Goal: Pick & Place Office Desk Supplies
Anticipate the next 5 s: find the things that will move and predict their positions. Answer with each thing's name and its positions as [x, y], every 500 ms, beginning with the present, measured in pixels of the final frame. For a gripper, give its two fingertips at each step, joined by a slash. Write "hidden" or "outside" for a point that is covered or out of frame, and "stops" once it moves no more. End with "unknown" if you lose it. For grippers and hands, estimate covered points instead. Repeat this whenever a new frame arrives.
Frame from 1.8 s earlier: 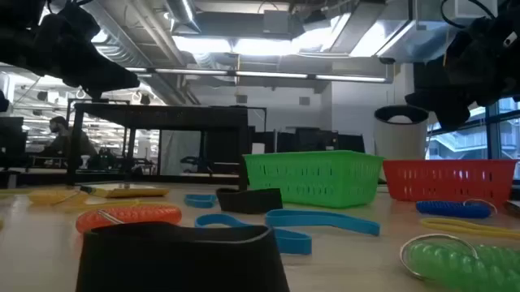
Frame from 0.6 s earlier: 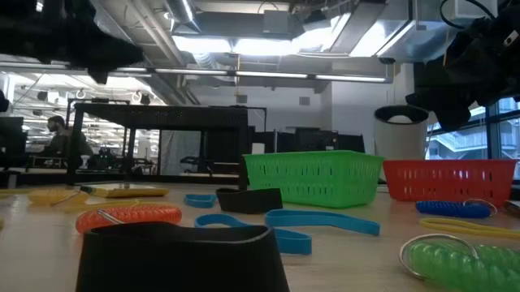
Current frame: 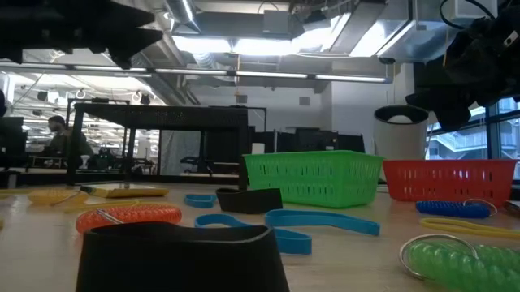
yellow crayon box: [127, 191] [127, 191] [127, 191] [127, 191] [127, 191] [127, 191] [130, 190] [165, 170] [216, 115] [264, 47] [272, 38]
blue rubber band: [201, 200] [201, 200] [201, 200] [201, 200] [201, 200] [201, 200] [201, 200] [201, 200] [211, 204] [228, 210] [228, 210]
robot's left gripper: [166, 35]/[158, 20] [201, 42]/[197, 35] [182, 105]/[177, 110] [152, 146]/[141, 161] [148, 173]/[142, 185] [143, 188]/[140, 196] [138, 192]/[137, 195] [160, 170]/[160, 170] [230, 56]/[230, 56] [260, 2]/[260, 2] outside
robot's right gripper: [415, 84]/[406, 100] [415, 84]/[406, 100] [415, 85]/[406, 100] [413, 86]/[405, 101] [413, 86]/[405, 101] [413, 86]/[405, 101] [413, 86]/[405, 101] [413, 85]/[405, 101] [412, 74]/[403, 92] [415, 12]/[401, 34] [382, 2]/[371, 22]

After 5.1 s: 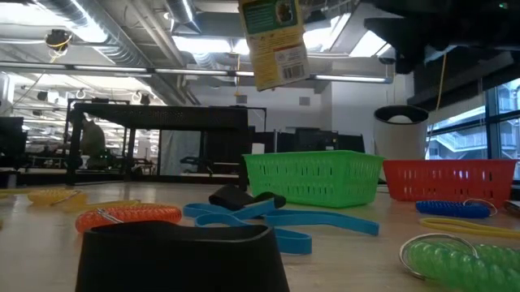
yellow crayon box: [274, 36] [284, 30] [283, 56] [286, 45] [285, 39] [281, 40] [309, 52] [391, 91] [448, 122] hidden hidden
robot's left gripper: outside outside [280, 7]/[280, 7] outside outside outside outside [265, 7]/[277, 1] [264, 14]/[275, 8] [260, 20]/[271, 15] [258, 24]/[268, 20]
robot's right gripper: [372, 4]/[361, 24] [332, 11]/[319, 27] [294, 24]/[285, 38] [295, 31]/[286, 48] [282, 51]/[282, 64] [284, 53]/[283, 56] [302, 52]/[301, 55] [409, 103]/[409, 104] [461, 144]/[462, 144] [464, 167]/[464, 167] [462, 172]/[465, 168]

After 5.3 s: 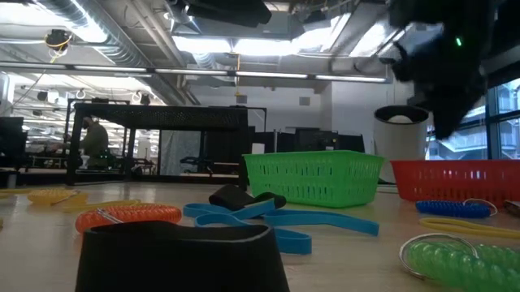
yellow crayon box: [515, 208] [515, 208] [515, 208] [515, 208] [515, 208] [510, 208] [507, 208] [505, 208] [503, 208] [500, 208] [500, 200]
robot's left gripper: [258, 24]/[268, 21] [252, 8]/[261, 17] [258, 19]/[264, 29] [259, 28]/[266, 38] stops
robot's right gripper: [438, 138]/[443, 138] [497, 74]/[512, 87] outside outside outside outside outside outside outside outside outside

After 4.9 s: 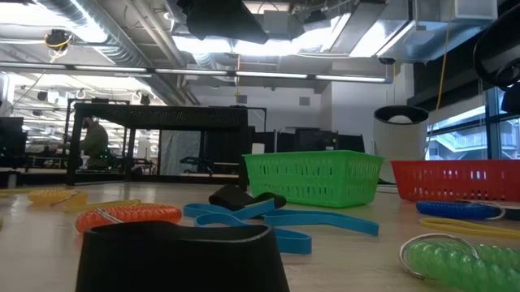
yellow crayon box: [500, 208] [504, 165] [454, 110] [430, 107] [434, 127] [439, 143] [442, 152] hidden hidden hidden hidden
robot's left gripper: [258, 29]/[265, 40] [258, 29]/[264, 40] [253, 27]/[260, 39] [234, 18]/[244, 32] [234, 19]/[243, 34] [234, 19]/[243, 34] [234, 19]/[243, 34] [234, 19]/[243, 34] [236, 18]/[248, 31] [281, 30]/[292, 22] [273, 42]/[281, 32]
robot's right gripper: outside outside [481, 70]/[481, 70] [438, 81]/[438, 81] [445, 120]/[445, 120] [445, 134]/[445, 134] [463, 146]/[469, 148] [477, 151]/[497, 153] [483, 116]/[499, 117] [407, 83]/[416, 89] [399, 88]/[405, 95]

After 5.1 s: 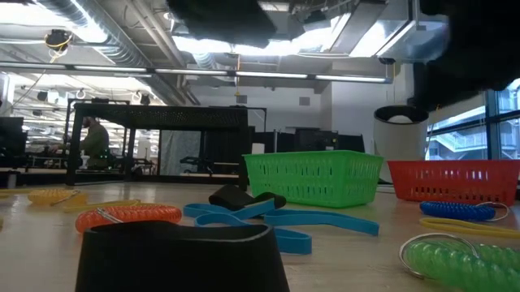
blue coil keychain: [459, 211] [459, 211] [460, 211] [455, 210] [429, 176] [392, 140] [341, 118] [331, 147] hidden hidden hidden
robot's left gripper: [265, 48]/[270, 38] [255, 45]/[260, 34] [255, 46]/[260, 34] [255, 46]/[260, 34] [256, 46]/[261, 36] [255, 22]/[262, 13] [231, 6]/[242, 6] [219, 39]/[228, 44] [212, 52]/[220, 58] stops
robot's right gripper: [419, 106]/[420, 113] [471, 183]/[459, 180] [452, 202]/[451, 199] [438, 225]/[442, 221] [438, 191]/[438, 191] [369, 75]/[370, 76] [338, 115]/[339, 116] [323, 149]/[325, 149] [322, 152]/[324, 153] [321, 169]/[323, 169] [317, 167]/[326, 167]

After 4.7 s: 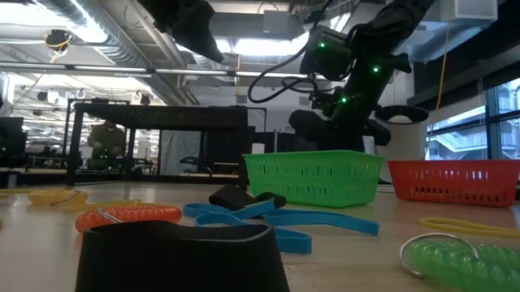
robot's left gripper: [212, 52]/[220, 59] [212, 52]/[220, 59] [214, 55]/[221, 61] [222, 55]/[230, 56] [226, 51]/[233, 51] stops
robot's right gripper: [320, 169]/[325, 169] [317, 155]/[326, 155] [350, 101]/[354, 108] [516, 98]/[507, 118] outside outside outside outside outside outside [401, 51]/[401, 52]

